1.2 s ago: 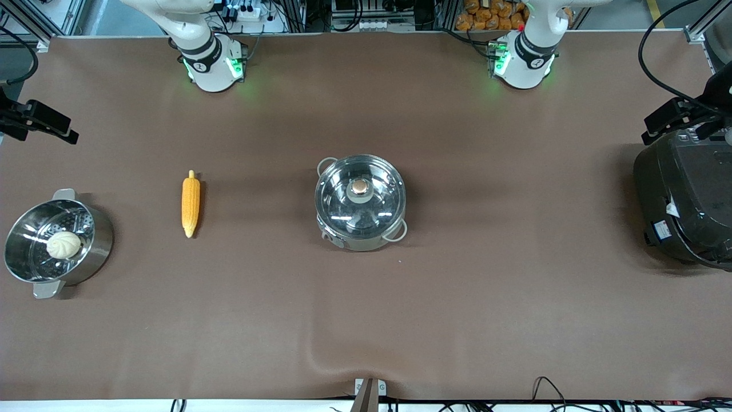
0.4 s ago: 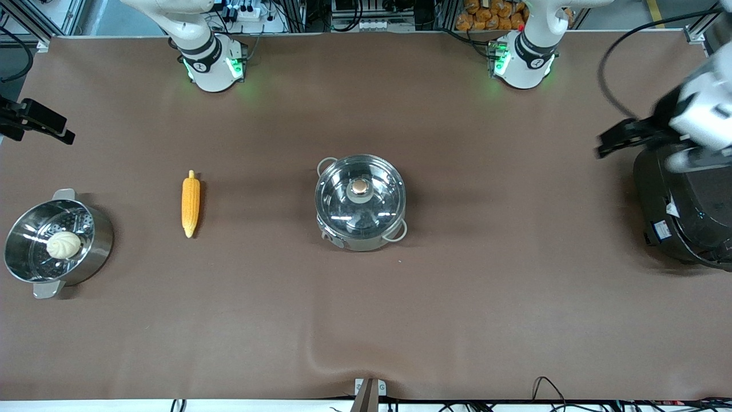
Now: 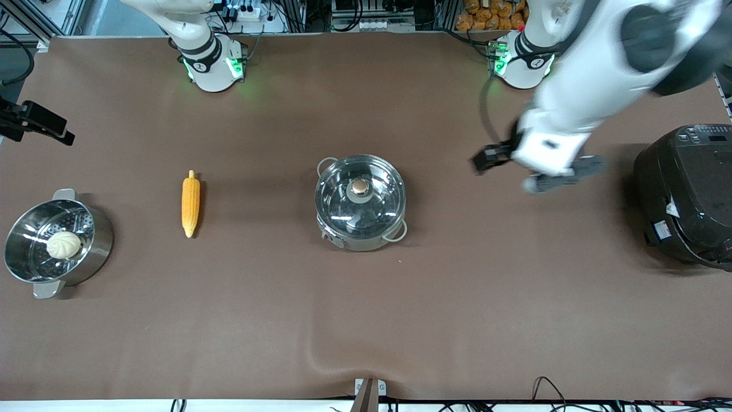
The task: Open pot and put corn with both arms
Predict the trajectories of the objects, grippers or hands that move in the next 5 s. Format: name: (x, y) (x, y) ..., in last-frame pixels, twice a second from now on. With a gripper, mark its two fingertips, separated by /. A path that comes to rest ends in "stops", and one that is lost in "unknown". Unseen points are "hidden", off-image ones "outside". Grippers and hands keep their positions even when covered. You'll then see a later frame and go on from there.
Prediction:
yellow corn cob: (191, 204) (191, 204) (191, 204) (191, 204) (191, 204) (191, 204) (188, 204) (235, 199) (292, 194) (337, 197) (360, 202)
glass pot lid with knob: (360, 196) (360, 196) (360, 196) (360, 196) (364, 196) (373, 198) (476, 206) (504, 215) (514, 223) (521, 225) (524, 225)
robot's left gripper: (478, 171)/(517, 158) (371, 183)/(402, 164) (345, 198)/(372, 178) (347, 199)/(368, 183) (350, 197)/(364, 186) (357, 194)/(373, 183) (472, 201)/(493, 194) (526, 219)/(545, 213) (514, 226)/(530, 221) (520, 223)/(535, 220) (522, 227)/(546, 221)
robot's right gripper: (22, 137)/(70, 140) (83, 189)/(125, 190) (132, 210)/(169, 209) (168, 217)/(200, 213) (169, 212)/(198, 205) (170, 206)/(198, 199) (180, 199)/(196, 195) (174, 204)/(186, 201) (272, 192)/(285, 190) (343, 178)/(355, 177) (352, 192)/(368, 190)

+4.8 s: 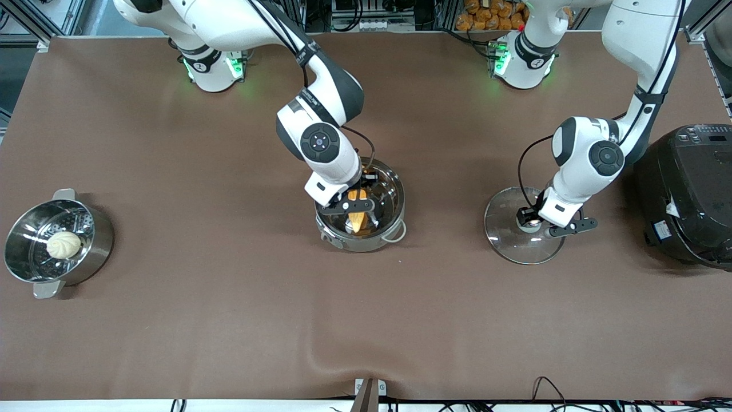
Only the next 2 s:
robot's left gripper: (522, 224)/(538, 220) (535, 225)/(566, 218) (575, 177)/(616, 171) (563, 168)/(606, 163) (592, 164)/(637, 159)
robot's right gripper: (351, 187)/(363, 186) (347, 193)/(376, 190) (288, 188)/(324, 188) (182, 187)/(223, 188) (88, 168)/(132, 169)

